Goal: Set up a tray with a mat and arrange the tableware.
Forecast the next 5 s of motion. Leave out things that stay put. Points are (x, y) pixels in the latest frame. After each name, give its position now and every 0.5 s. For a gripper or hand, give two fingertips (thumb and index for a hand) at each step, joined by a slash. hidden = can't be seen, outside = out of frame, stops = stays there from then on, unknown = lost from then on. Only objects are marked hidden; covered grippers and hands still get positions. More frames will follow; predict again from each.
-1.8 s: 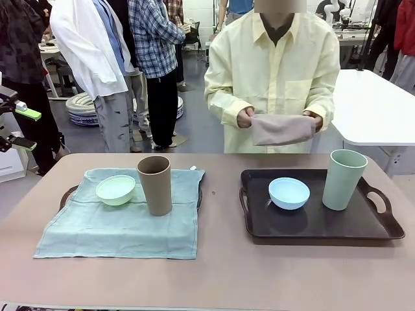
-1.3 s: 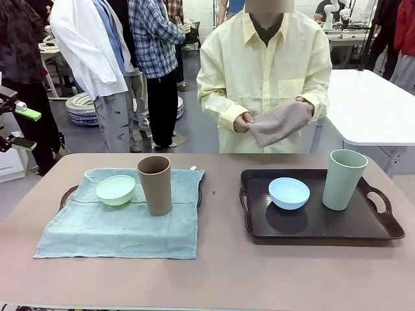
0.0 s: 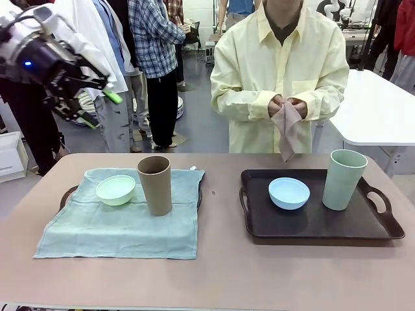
pinkish-beige cloth mat: (287, 128) (289, 127) (291, 126) (292, 124) (288, 121) (284, 118) (279, 106) (277, 104) (282, 102) (282, 102) (278, 102)
hand on the left: (285, 102)/(281, 107) (269, 101)/(266, 106) (253, 101)/(250, 106) (241, 98)/(239, 103) (245, 85)/(244, 90) (250, 71)/(250, 76) (281, 45)/(280, 49) (286, 53)/(287, 57) (267, 65)/(269, 70) (252, 64)/(253, 68) (245, 51)/(246, 55)
hand on the right: (289, 100)/(292, 106) (307, 102)/(311, 107) (325, 103)/(330, 108) (338, 106)/(344, 110) (328, 116)/(333, 121) (318, 126)/(323, 132) (306, 98)/(307, 105) (300, 62)/(299, 66) (306, 50)/(303, 54) (314, 55)/(310, 60) (319, 68)/(315, 72)
robot's left gripper: (116, 105)/(96, 126) (170, 121)/(144, 137) (221, 141)/(193, 149) (230, 149)/(202, 151) (230, 147)/(202, 149) (249, 143)/(221, 142) (253, 150)/(226, 148) (252, 152)/(225, 150) (253, 152)/(227, 150) (271, 159)/(244, 157) (274, 164)/(248, 162)
robot's right gripper: outside outside outside outside outside outside (393, 155)/(406, 171) (389, 152)/(401, 168) (388, 151)/(401, 168) (382, 149)/(398, 163) (359, 154)/(373, 167)

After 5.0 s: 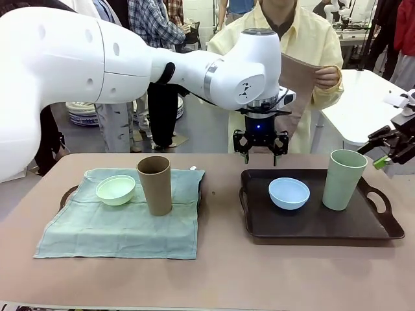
tall green cup: (344, 179) (342, 179) (337, 178) (336, 178) (334, 177) (334, 177) (333, 176) (333, 176) (330, 175) (328, 175) (327, 175)
pinkish-beige cloth mat: (278, 102) (262, 104) (267, 106) (267, 107) (267, 110) (273, 114) (279, 119) (271, 120) (273, 123) (278, 125) (284, 125)
hand on the left: (245, 51)/(246, 55) (258, 59)/(259, 64) (274, 67)/(274, 72) (282, 68)/(280, 73) (277, 80)/(276, 84) (267, 85)/(267, 90) (256, 91)/(257, 96) (266, 90)/(268, 95) (268, 94)/(269, 99) (264, 96)/(265, 102) (249, 93)/(251, 98)
hand on the right: (319, 68)/(315, 72) (292, 67)/(289, 70) (283, 69)/(280, 73) (285, 70)/(281, 75) (288, 77)/(284, 82) (302, 81)/(299, 86) (316, 85)/(314, 89) (292, 81)/(288, 86) (290, 90)/(286, 95) (297, 94)/(296, 99) (320, 89)/(321, 93)
robot's left gripper: (274, 164)/(248, 162) (274, 163)/(248, 161) (271, 162)/(246, 161) (269, 163)/(243, 162) (268, 166)/(243, 164) (269, 169)/(244, 167) (271, 178)/(247, 175) (281, 181)/(256, 179) (281, 190)/(256, 187) (282, 192)/(257, 189) (272, 193)/(268, 192)
robot's right gripper: (359, 154)/(373, 167) (347, 165)/(361, 178) (341, 168)/(355, 181) (338, 171)/(352, 184) (335, 168)/(347, 183) (331, 171)/(343, 187) (327, 172)/(340, 188) (325, 173)/(337, 189) (322, 171)/(334, 187) (319, 169)/(331, 185) (318, 175)/(325, 184)

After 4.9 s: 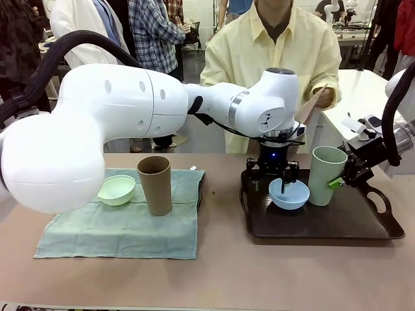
light blue bowl: (289, 193) (289, 193) (289, 189) (295, 165) (306, 133) (309, 125) stops
tall green cup: (327, 175) (326, 175) (331, 171) (350, 147) (369, 120) (371, 115) stops
pinkish-beige cloth mat: (284, 126) (283, 122) (286, 110) (288, 102) (282, 104) (278, 104) (287, 118) (299, 137) (311, 155) (322, 182) (322, 218)
hand on the left: (253, 96)/(254, 101) (236, 82)/(239, 87) (237, 60)/(236, 66) (232, 55)/(234, 62) (228, 60)/(230, 66) (226, 58)/(229, 64) (232, 80)/(235, 87) (240, 109)/(244, 117) (248, 137)/(252, 146) (254, 174)/(256, 186) (252, 219)/(240, 231)
hand on the right: (315, 91)/(318, 95) (337, 80)/(334, 86) (346, 60)/(341, 67) (351, 51)/(345, 58) (344, 57)/(339, 64) (340, 57)/(334, 64) (353, 82)/(347, 89) (370, 114)/(364, 121) (386, 146)/(381, 154) (410, 186)/(409, 192) outside
robot's left gripper: (274, 193)/(266, 192) (271, 193)/(270, 192) (272, 190)/(270, 190) (272, 167)/(271, 167) (288, 125)/(286, 126) stops
robot's right gripper: (317, 175)/(325, 185) (316, 172)/(327, 186) (319, 179)/(321, 181) (342, 141)/(352, 157) (358, 111)/(369, 131) stops

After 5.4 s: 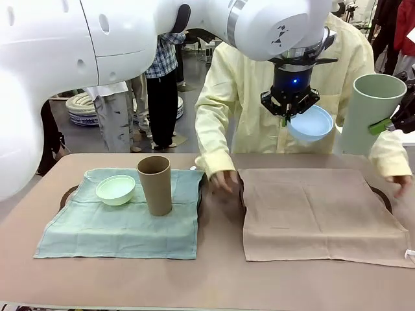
light blue bowl: (310, 123) (310, 123) (310, 123) (309, 123) (309, 128) (300, 151) (291, 174) (288, 183) (287, 189) (287, 196) (287, 197)
tall green cup: (372, 113) (372, 113) (372, 113) (372, 113) (369, 126) (359, 149) (349, 171) (345, 181) (343, 186) (340, 189) (340, 189)
hand on the left: (236, 182)/(231, 192) (245, 168)/(237, 172) (241, 163)/(236, 169) (223, 142)/(221, 145) outside outside outside outside outside outside outside
hand on the right: (390, 180)/(397, 196) (350, 167)/(360, 171) (346, 163)/(355, 166) (326, 138)/(324, 142) outside outside outside outside outside outside outside
robot's left gripper: (286, 124)/(285, 124) (286, 124)/(285, 124) (286, 124)/(285, 124) (286, 124)/(285, 124) (285, 130)/(284, 130) (271, 171)/(269, 172) (269, 180)/(268, 180) (268, 184)/(267, 184) (267, 189)/(266, 189) (271, 198)/(263, 198) (278, 197)/(258, 197)
robot's right gripper: (359, 109)/(369, 130) (359, 109)/(369, 130) (359, 109)/(369, 130) (359, 109)/(369, 130) (355, 122)/(368, 141) (340, 161)/(354, 177) (335, 172)/(349, 189) (335, 174)/(350, 191) (330, 183)/(345, 202) stops

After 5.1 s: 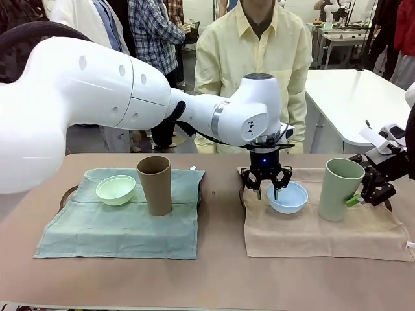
robot's left gripper: (278, 197)/(258, 197) (283, 187)/(253, 187) (281, 174)/(248, 173) (260, 150)/(225, 144) (244, 125)/(207, 120) (249, 134)/(212, 128) (249, 132)/(212, 126) (249, 132)/(211, 126) (203, 125)/(167, 129) (143, 111)/(112, 129) (99, 108)/(73, 132)
robot's right gripper: (330, 182)/(346, 203) (354, 186)/(368, 204) (386, 169)/(390, 182) (406, 147)/(393, 155) outside/(396, 131) outside/(397, 136) outside/(396, 136) outside/(396, 136) outside/(412, 148) outside outside

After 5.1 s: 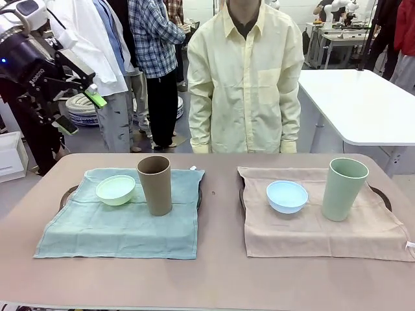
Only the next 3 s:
robot's left gripper: (102, 109)/(75, 132) (67, 89)/(53, 124) (38, 94)/(33, 132) (40, 110)/(34, 146) stops

